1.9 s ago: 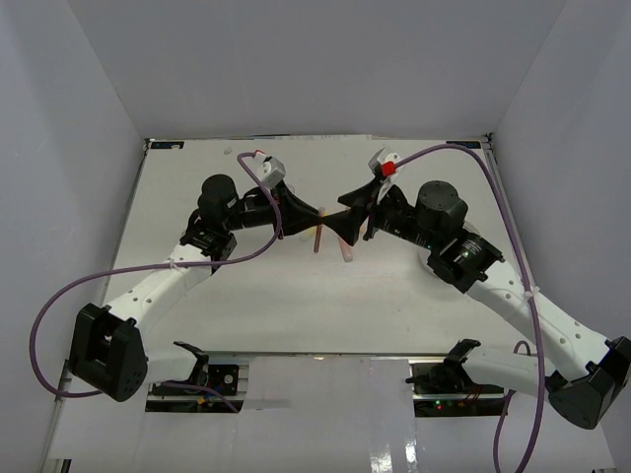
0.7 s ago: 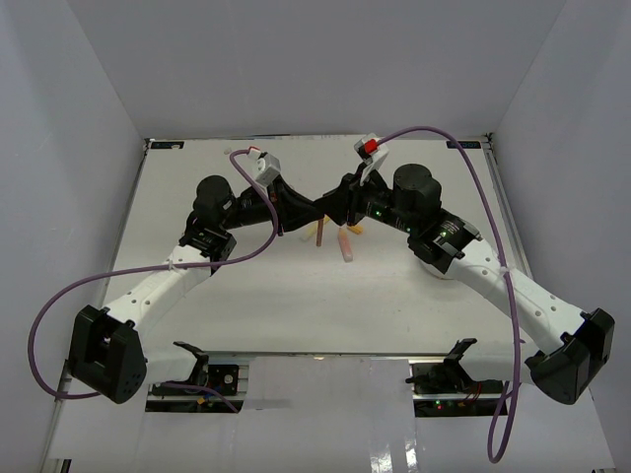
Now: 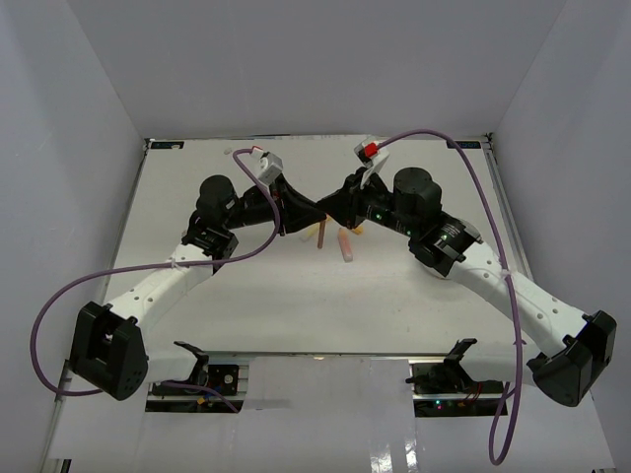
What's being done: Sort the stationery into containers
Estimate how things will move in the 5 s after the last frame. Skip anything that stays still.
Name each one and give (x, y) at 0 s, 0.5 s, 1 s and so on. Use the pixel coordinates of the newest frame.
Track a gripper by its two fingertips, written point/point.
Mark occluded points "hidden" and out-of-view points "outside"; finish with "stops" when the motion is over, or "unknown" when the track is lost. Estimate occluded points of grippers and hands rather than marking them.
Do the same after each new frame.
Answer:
red pen: (321, 228) (339, 221) (401, 215) (418, 229) (434, 244) hidden (437, 247) hidden hidden hidden hidden
robot's left gripper: (324, 209)/(326, 215) (317, 207)/(328, 225) (278, 216)/(301, 225) (248, 232)/(276, 237) (242, 228)/(271, 232) (239, 227)/(269, 231) (236, 228)/(266, 230) (225, 240)/(256, 237) (193, 250)/(219, 235) (179, 243)/(198, 221) (179, 242)/(194, 224)
robot's right gripper: (319, 201)/(321, 199) (336, 197)/(339, 196) (400, 195)/(403, 194) (429, 206)/(432, 206) (435, 218)/(439, 218) (434, 229)/(443, 229) (415, 211)/(445, 208) (379, 223)/(409, 215) (369, 234)/(398, 224) stops

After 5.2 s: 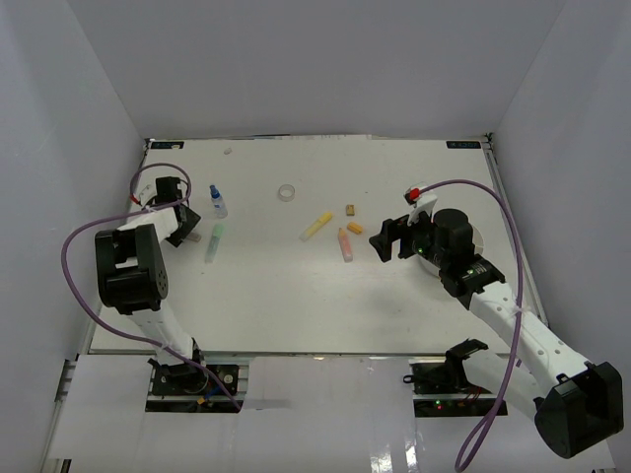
off-white eraser: (193, 236) (193, 235) (209, 223) (262, 213) (282, 215) (290, 212) (295, 209) hidden hidden hidden hidden
robot's left gripper: (179, 240)/(191, 225) (181, 236)/(185, 231) (195, 208)/(199, 204) (258, 199)/(262, 197) (280, 201)/(284, 203) (291, 204)/(295, 207) (293, 204)/(297, 207) (281, 198)/(303, 209) (260, 204)/(287, 208) (247, 209)/(277, 213) (247, 208)/(278, 214)
robot's right gripper: (370, 238)/(397, 226) (369, 240)/(395, 226) (346, 245)/(367, 224) (294, 240)/(316, 217) (288, 226)/(307, 210) (285, 222)/(297, 213) (290, 218)/(293, 216) (328, 222)/(332, 220) (450, 210)/(454, 211) (482, 225)/(486, 227) (478, 232)/(482, 233)

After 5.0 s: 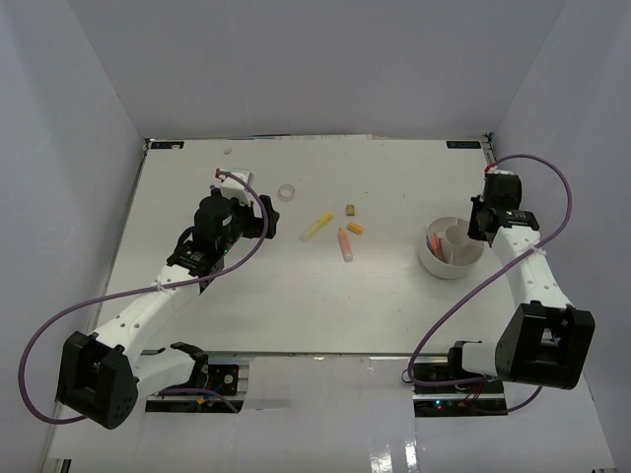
small tan eraser: (350, 210) (350, 210) (350, 210) hidden hidden (350, 210) (352, 210) hidden hidden hidden (472, 239)
robot's right gripper: (478, 233)/(482, 234) (472, 231)/(477, 232) (468, 231)/(484, 232) (404, 193)/(427, 190) (344, 208)/(365, 204) (340, 208)/(357, 206) (347, 207)/(354, 206) (391, 173)/(398, 172) (477, 222)/(485, 224) (472, 225)/(479, 227) (467, 226)/(482, 231)

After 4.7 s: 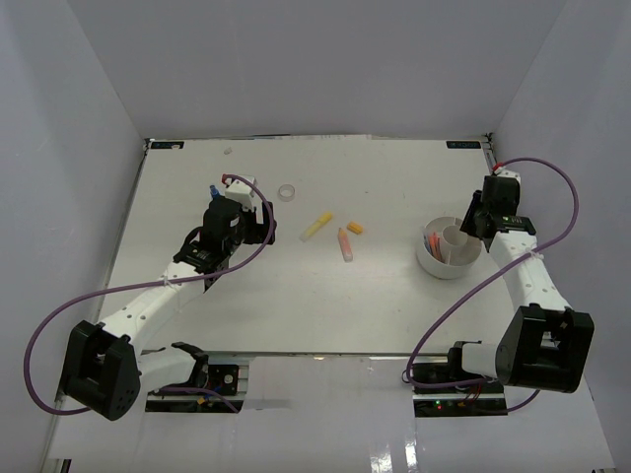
clear tape roll: (286, 192) (286, 192) (286, 192) (286, 192) (286, 192) (287, 193) (291, 199) (309, 204) (312, 212) (313, 214) (325, 212)
robot's left gripper: (244, 218)/(275, 223) (244, 218)/(275, 223) (255, 206)/(285, 204) (265, 190)/(287, 187) (268, 188)/(282, 187) (277, 191)/(284, 191) (284, 198)/(286, 198) (306, 194)/(309, 195) (310, 203)/(312, 204) (312, 203)/(314, 205) (302, 194)/(319, 212)
robot's right gripper: (469, 225)/(481, 229) (463, 222)/(480, 227) (412, 201)/(441, 199) (401, 212)/(429, 207) (397, 217)/(426, 210) (396, 217)/(424, 211) (383, 220)/(410, 212) (338, 212)/(359, 202) (314, 212)/(333, 204) (314, 212)/(322, 209) (319, 213)/(324, 210)

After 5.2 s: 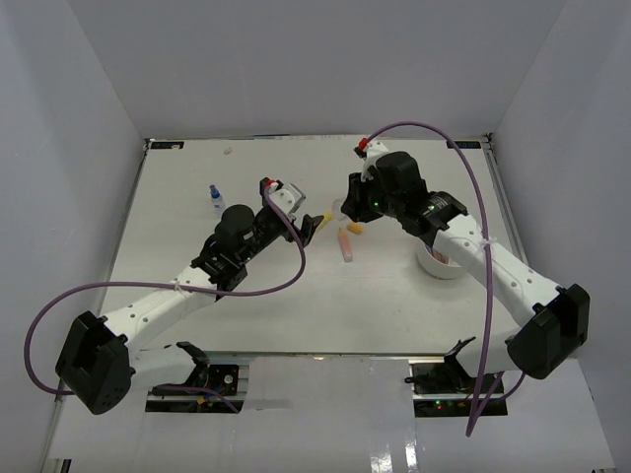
clear tape roll: (340, 209) (437, 208) (438, 226) (440, 228) (441, 229) hidden hidden hidden hidden hidden hidden
yellow highlighter: (317, 227) (317, 227) (317, 227) (317, 227) (317, 227) (317, 227) (317, 227) (317, 227) (317, 227) (317, 227) (325, 212)
robot's left gripper: (296, 191)/(322, 215) (288, 192)/(316, 211) (283, 191)/(313, 208) (284, 190)/(313, 208) (284, 191)/(314, 209) (288, 195)/(317, 211) (302, 203)/(329, 217) (304, 219)/(326, 229) (304, 231)/(317, 237) (308, 236)/(315, 239) (312, 225)/(318, 230)
robot's right gripper: (343, 207)/(349, 205) (435, 202)/(442, 203) (442, 218)/(449, 220) (441, 222)/(448, 224) (438, 219)/(450, 224) (439, 204)/(457, 210) (426, 197)/(463, 198) (417, 216)/(452, 212) (417, 220)/(450, 215) (413, 221)/(445, 214) (386, 216)/(411, 210)

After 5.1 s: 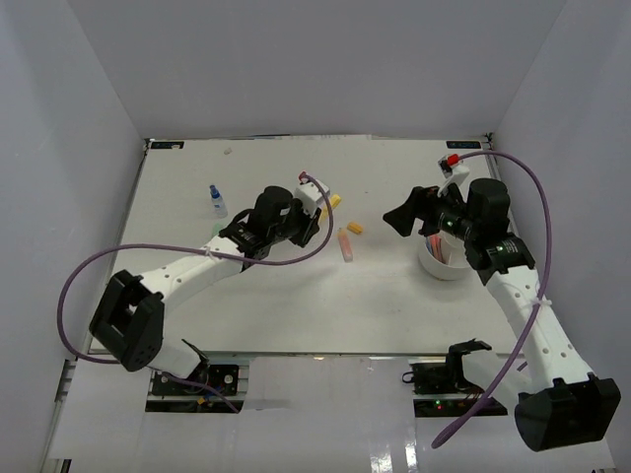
yellow highlighter: (326, 210) (324, 224) (325, 224) (325, 223) (386, 215) (462, 249) (471, 254) stops
robot's left gripper: (313, 223)/(319, 228) (318, 227)/(324, 234) (321, 224)/(326, 231) (320, 224)/(325, 231) (306, 212)/(330, 236) (289, 212)/(318, 227) (282, 213)/(311, 226) stops
robot's right gripper: (384, 215)/(408, 209) (337, 209)/(359, 202) (328, 209)/(346, 205) (332, 206)/(337, 204) (389, 205)/(396, 205) (476, 234)/(484, 236) (480, 241)/(488, 245) (483, 238)/(490, 242) (479, 240)/(485, 244) stops

